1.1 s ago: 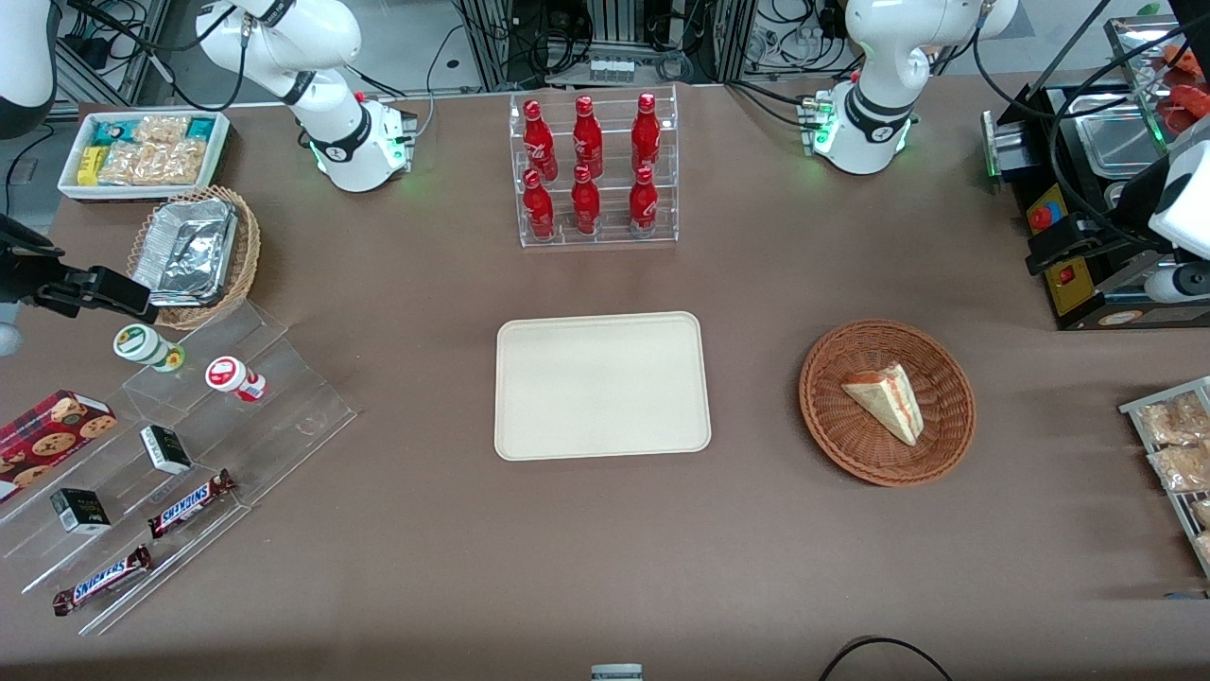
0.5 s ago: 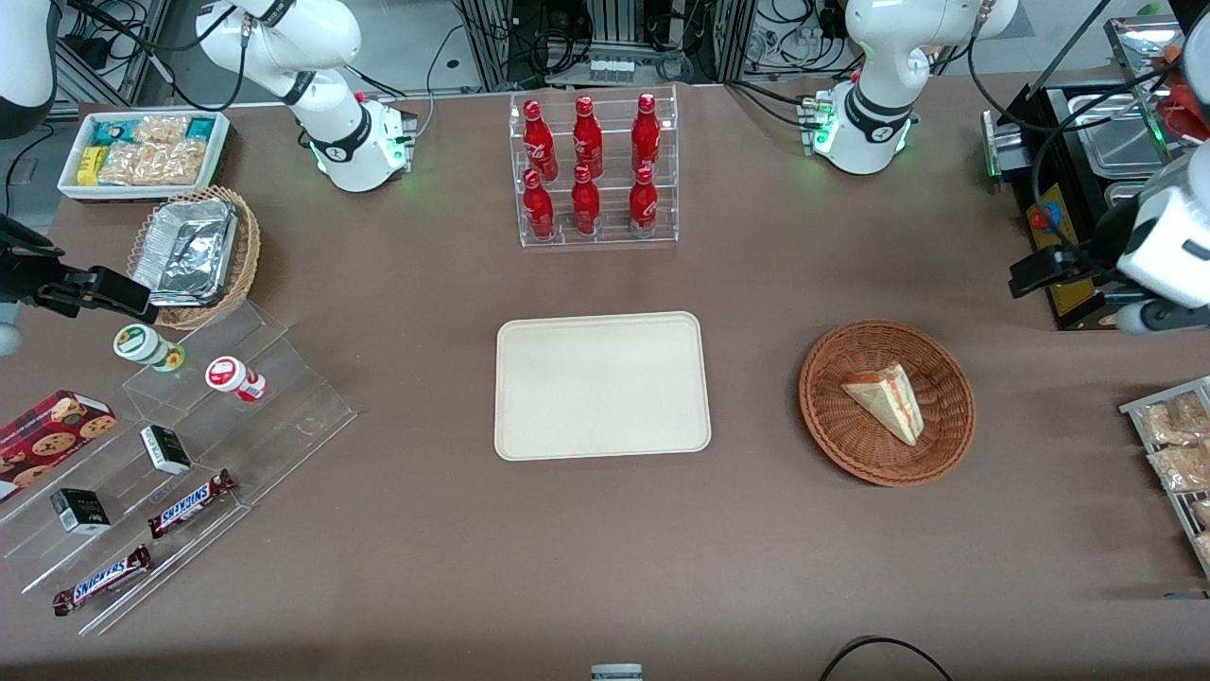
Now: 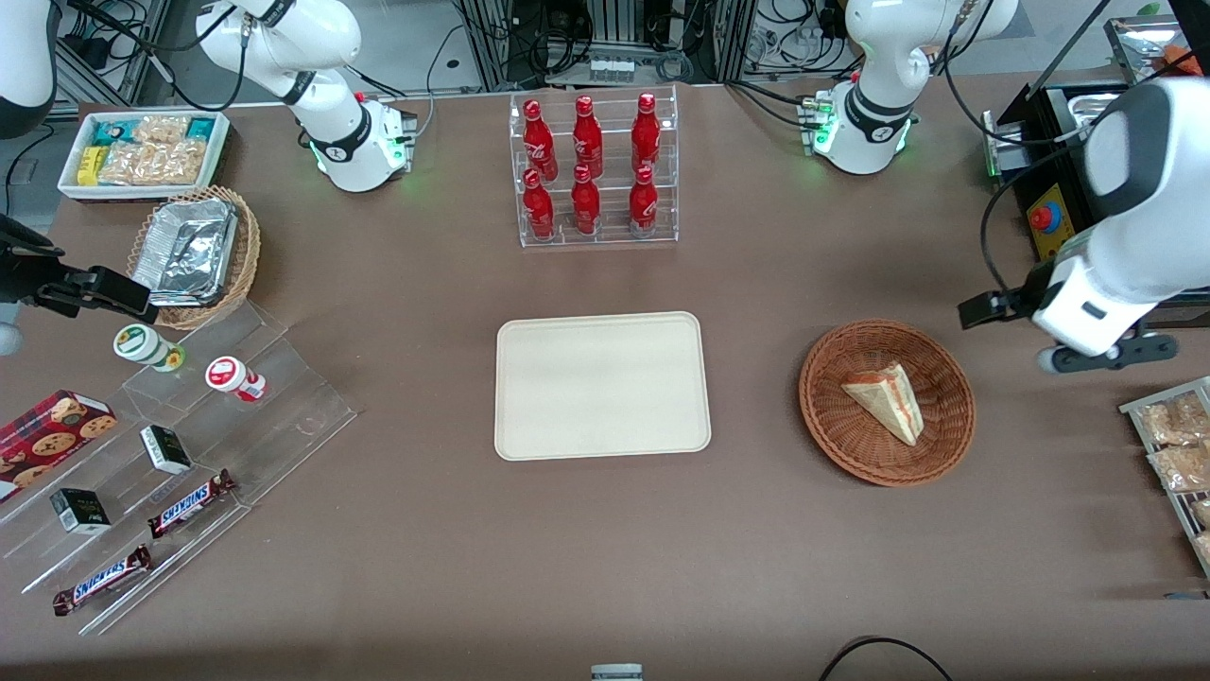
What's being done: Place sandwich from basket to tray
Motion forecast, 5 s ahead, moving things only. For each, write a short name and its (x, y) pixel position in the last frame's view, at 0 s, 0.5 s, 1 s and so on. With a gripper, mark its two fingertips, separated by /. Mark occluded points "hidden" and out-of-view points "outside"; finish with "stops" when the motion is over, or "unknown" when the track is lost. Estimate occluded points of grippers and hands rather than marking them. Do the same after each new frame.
triangular sandwich: (887, 401) (887, 401) (887, 401) (887, 401) (887, 401) (887, 401) (887, 401) (889, 401) (866, 393) (830, 382) (739, 374)
gripper: (967, 321)/(1033, 311) (925, 357)/(982, 349) (920, 363)/(972, 347) (917, 388)/(955, 355) (902, 397)/(934, 361) (880, 395)/(913, 360) (872, 397)/(904, 363) (879, 390)/(893, 376) (894, 376)/(902, 368) (825, 343)/(835, 338) (728, 327)/(738, 325)

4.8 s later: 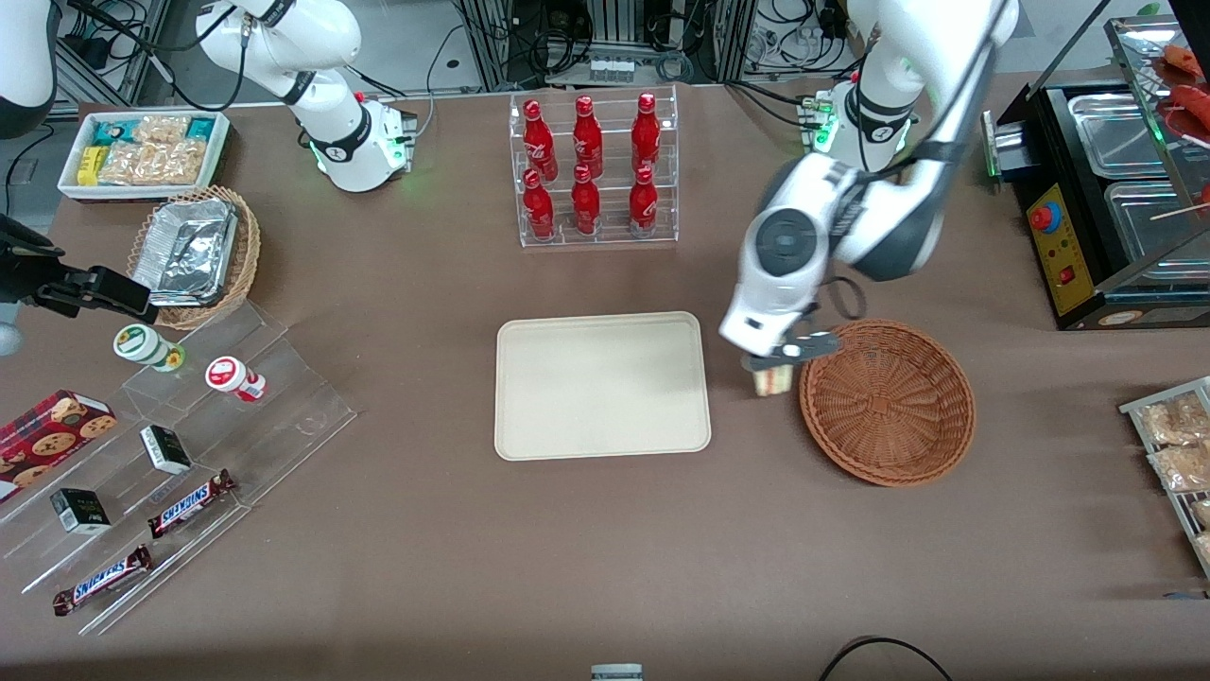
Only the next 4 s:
triangular sandwich: (769, 373) (673, 378) (619, 382) (617, 386) (620, 389) (617, 384) (616, 380) stops
gripper: (760, 328)/(771, 325) (669, 337)/(679, 335) (613, 345)/(623, 343) (610, 351)/(619, 349) (603, 356)/(624, 350) (580, 353)/(630, 338) (603, 315)/(661, 303) (734, 316)/(800, 313) (851, 277)/(921, 283)

